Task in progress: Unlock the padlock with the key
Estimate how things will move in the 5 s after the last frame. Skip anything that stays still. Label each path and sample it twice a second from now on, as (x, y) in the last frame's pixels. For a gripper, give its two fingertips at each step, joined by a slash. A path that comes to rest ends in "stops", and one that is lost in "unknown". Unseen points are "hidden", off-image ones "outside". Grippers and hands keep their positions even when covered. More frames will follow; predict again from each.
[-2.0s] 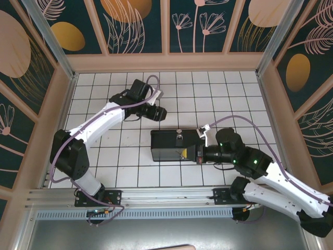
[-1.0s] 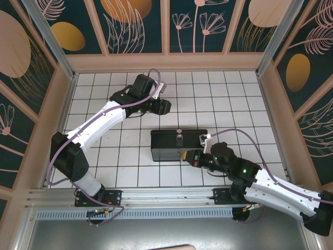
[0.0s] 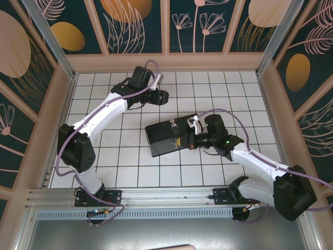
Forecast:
black padlock: (175, 130) (175, 130) (175, 130) (175, 130) (175, 130) (175, 130) (176, 129) (176, 128) (176, 128) (178, 126) (179, 124)
silver keys on a ring: (174, 142) (181, 146) (181, 146) (181, 143) (181, 142) (180, 141) (180, 140) (181, 139) (183, 138) (185, 135) (187, 133)
robot's left gripper: (158, 96)/(166, 97) (158, 96)/(167, 97) (154, 101)/(164, 101) (152, 103)/(162, 103) (152, 103)/(162, 103) (152, 103)/(162, 103) (152, 105)/(162, 104) (153, 106)/(162, 105) (158, 113)/(167, 112) (156, 118)/(165, 115) (160, 115)/(168, 111)
robot's right gripper: (177, 142)/(177, 142) (186, 148)/(186, 148) (183, 144)/(183, 144) (185, 140)/(185, 140) (185, 139)/(185, 139) (183, 138)/(183, 138) (183, 137)/(183, 137) (185, 135)/(185, 136) (186, 134)/(186, 134) (189, 131)/(189, 131) (191, 129)/(191, 129)

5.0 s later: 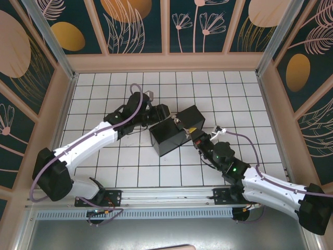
silver keys on a ring: (187, 133) (197, 124) (196, 118) (190, 116) (189, 115) (188, 115) (188, 115) (187, 116) (187, 115) stops
robot's left gripper: (160, 115)/(168, 111) (170, 95)/(179, 94) (184, 109)/(188, 108) (185, 112)/(188, 111) (186, 111)/(188, 110) (185, 109)/(186, 109) stops
robot's right gripper: (191, 129)/(191, 129) (202, 122)/(202, 122) (197, 114)/(197, 114) (192, 111)/(192, 111) (191, 110)/(191, 111) (191, 111)/(191, 111) (198, 109)/(198, 111) (191, 112)/(192, 114) (189, 112)/(190, 114) (188, 112)/(188, 113) (187, 112)/(187, 113)

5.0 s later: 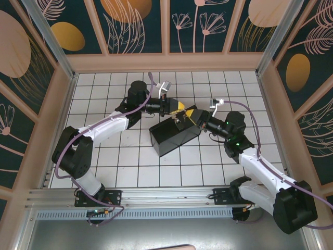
silver keys on a ring: (185, 115) (184, 115) (184, 126) (184, 134) (186, 134) (186, 134) (185, 133) (185, 133) (184, 132) (184, 131) (185, 128)
robot's left gripper: (184, 107)/(184, 107) (183, 108)/(183, 108) (180, 111)/(183, 108) (163, 110)/(171, 109) (167, 116)/(176, 116) (168, 116)/(176, 116) stops
robot's right gripper: (187, 112)/(187, 113) (187, 113)/(187, 113) (189, 116)/(189, 116) (187, 135)/(187, 135) (189, 134)/(189, 134) (189, 132)/(189, 132) (188, 131)/(188, 131) (188, 131)/(188, 131) (187, 130)/(187, 130) (186, 128)/(186, 128) (189, 125)/(189, 125)

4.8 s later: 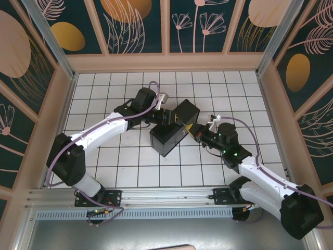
black metal box: (174, 128) (174, 128) (172, 128) (170, 129) (169, 130) (168, 130) (168, 129) (167, 131) (166, 134) stops
black padlock: (178, 121) (177, 120) (175, 121) (174, 123) (172, 123) (171, 123) (171, 123) (170, 124) (169, 127) stops
silver keys on a ring: (184, 129) (185, 127) (183, 128) (181, 130) (179, 131) (176, 133) (177, 131) (176, 133) (175, 137) (178, 139) (181, 139)
robot's left gripper: (168, 117)/(175, 118) (169, 114)/(177, 114) (169, 114)/(177, 116) (168, 114)/(176, 116) (169, 114)/(176, 116) (168, 114)/(175, 115) (167, 115)/(175, 115) (168, 115)/(175, 115) (169, 114)/(176, 115) (161, 110)/(170, 111) (160, 111)/(169, 112)
robot's right gripper: (187, 127)/(187, 127) (187, 125)/(187, 125) (186, 127)/(186, 128) (183, 128)/(183, 128) (181, 130)/(181, 130) (179, 131)/(179, 131) (180, 129)/(180, 129) (178, 131)/(178, 132) (176, 136)/(176, 136) (179, 138)/(179, 138) (183, 138)/(183, 138)

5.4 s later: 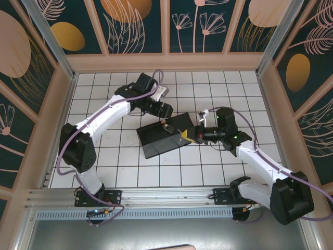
silver keys on a ring: (181, 136) (181, 136) (180, 134) (177, 139) (175, 145) (173, 141) (172, 140) (172, 138) (172, 137) (174, 141) (175, 142)
robot's left gripper: (160, 111)/(171, 114) (165, 116)/(174, 122) (164, 118)/(172, 125) (154, 105)/(165, 109) (153, 111)/(164, 113) (154, 111)/(165, 113) (155, 112)/(165, 115) (156, 116)/(165, 117) (158, 116)/(167, 118) (156, 118)/(166, 120) (155, 115)/(165, 116)
robot's right gripper: (183, 135)/(183, 135) (183, 135)/(183, 135) (182, 133)/(182, 133) (180, 136)/(180, 136) (176, 142)/(176, 142) (174, 139)/(174, 139) (173, 139)/(174, 139) (174, 137)/(174, 137) (174, 134)/(174, 134) (177, 141)/(177, 141) (177, 140)/(178, 140)

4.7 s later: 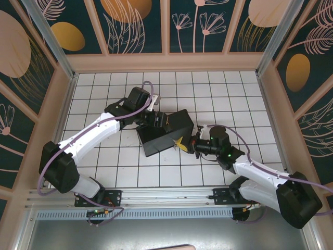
silver keys on a ring: (175, 144) (175, 140) (173, 137) (172, 137) (172, 137) (170, 136) (169, 135) (171, 133) (173, 134) (172, 134) hidden
robot's right gripper: (177, 142)/(177, 142) (178, 138)/(178, 138) (176, 136)/(176, 136) (175, 136)/(175, 136) (175, 135)/(175, 135) (174, 134)/(174, 134) (172, 132)/(172, 133) (175, 129)/(176, 133) (177, 128)/(182, 126) (172, 140)/(178, 133) (172, 138)/(177, 130)

